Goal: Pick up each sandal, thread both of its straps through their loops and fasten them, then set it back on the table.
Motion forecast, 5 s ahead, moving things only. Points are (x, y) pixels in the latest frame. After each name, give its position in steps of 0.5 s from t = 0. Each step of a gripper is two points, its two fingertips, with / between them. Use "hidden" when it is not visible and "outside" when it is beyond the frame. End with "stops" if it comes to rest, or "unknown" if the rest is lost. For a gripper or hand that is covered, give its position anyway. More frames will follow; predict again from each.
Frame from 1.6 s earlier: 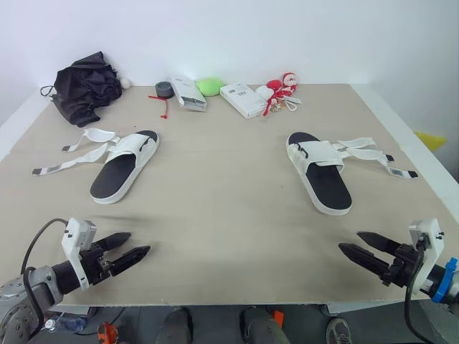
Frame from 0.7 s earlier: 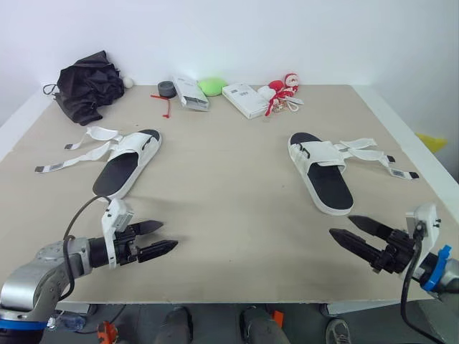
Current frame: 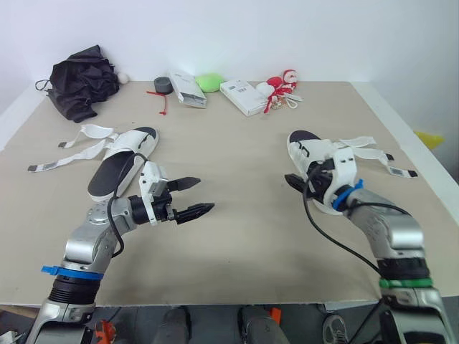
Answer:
white sandal with black footbed: (321, 169) (317, 167) (313, 164) (271, 191) (243, 205) stops
left gripper: (201, 180)/(214, 205) (194, 166)/(210, 189) (186, 153)/(207, 173) (169, 164)/(185, 186) (164, 173)/(178, 196) (177, 182)/(186, 198) (186, 195)/(189, 200) (200, 206)/(202, 210) (207, 209)/(207, 214) (209, 203)/(209, 208) (210, 201)/(210, 205)
right gripper: (284, 176)/(308, 166) (286, 165)/(303, 158) (288, 155)/(298, 149) (255, 200)/(263, 191) (231, 223)/(239, 214) (226, 219)/(234, 210) (226, 220)/(235, 210) (226, 220)/(235, 211) (227, 221)/(235, 211) (227, 222)/(235, 212) (231, 223)/(237, 211)

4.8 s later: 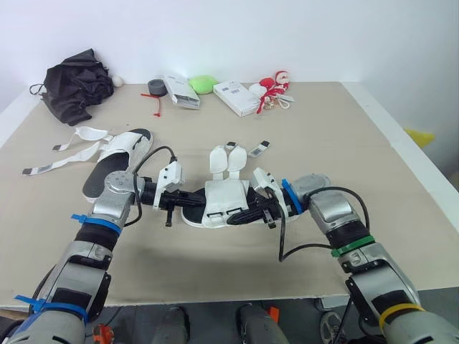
left gripper: (211, 199)/(211, 204) (210, 203)/(210, 207) (209, 206)/(209, 211) (208, 210)/(208, 214) (208, 210)/(208, 215) (209, 211)/(209, 215) (207, 211)/(207, 216) (207, 211)/(207, 216) (207, 212)/(207, 216) (209, 212)/(209, 216) (211, 212)/(211, 216)
right gripper: (227, 222)/(235, 212) (237, 224)/(240, 210) (248, 226)/(246, 207) (258, 228)/(251, 205) (239, 196)/(237, 185) (220, 165)/(224, 165) (213, 141)/(217, 144) (217, 136)/(220, 139) (219, 141)/(221, 142) (220, 169)/(222, 166) (225, 219)/(225, 211)

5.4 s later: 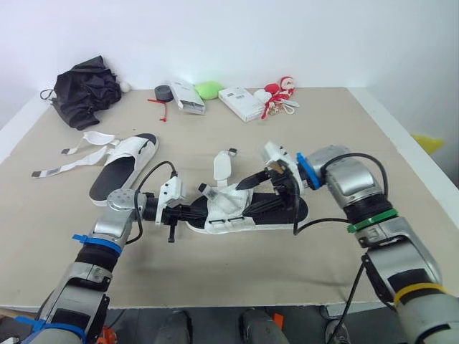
white sandal with black footbed: (246, 210) (246, 210) (247, 211) (249, 211) (250, 211) (250, 211) (252, 213) (253, 214) (251, 214) (253, 214) (256, 215)
right gripper: (242, 214)/(235, 188) (218, 184)/(222, 179) (211, 194)/(214, 188) (204, 204)/(207, 196) (204, 203)/(206, 198) (214, 184)/(216, 181) (217, 186)/(219, 184) (217, 209)/(217, 199) (230, 231)/(224, 193) (239, 237)/(226, 202) (248, 243)/(227, 210)

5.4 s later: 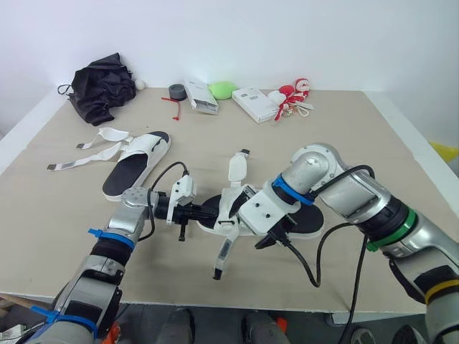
right gripper: (255, 247)/(229, 217) (257, 246)/(231, 214) (259, 245)/(233, 210) (253, 242)/(230, 208) (217, 233)/(209, 208) (213, 217)/(210, 201) (218, 200)/(216, 191) (227, 203)/(226, 194) (239, 219)/(239, 206) (251, 235)/(252, 217) (263, 251)/(264, 228)

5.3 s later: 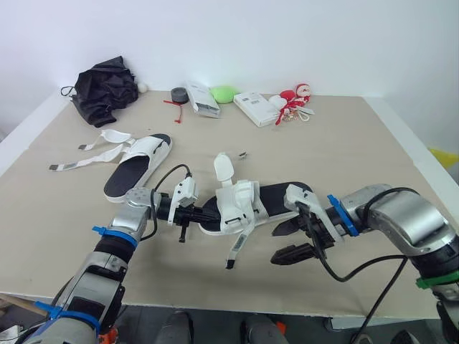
right gripper: (270, 261)/(272, 234) (245, 240)/(245, 216) (235, 252)/(240, 221) (273, 267)/(267, 229) (273, 264)/(274, 237) (268, 260)/(276, 240) (259, 274)/(264, 266) (256, 241)/(259, 236) (254, 195)/(256, 193) (248, 196)/(250, 193) (246, 199)/(248, 197)

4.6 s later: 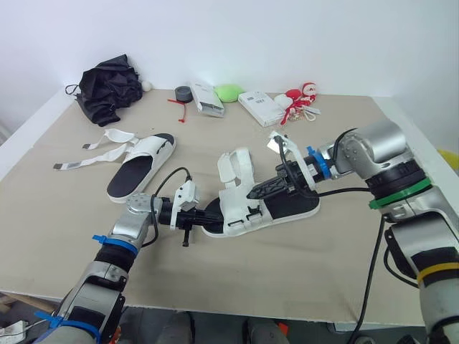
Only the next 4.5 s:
white sandal with black footbed: (260, 207) (260, 207) (261, 210) (263, 216) (263, 216) (263, 216) (263, 216) (263, 216) (263, 217) (264, 221)
right gripper: (247, 197)/(249, 195) (246, 199)/(248, 197) (251, 211)/(253, 208) (246, 211)/(248, 209) (241, 202)/(243, 200) (244, 206)/(246, 204) (245, 207)/(247, 205) (244, 208)/(246, 206) (248, 216)/(250, 214) (251, 223)/(253, 220)

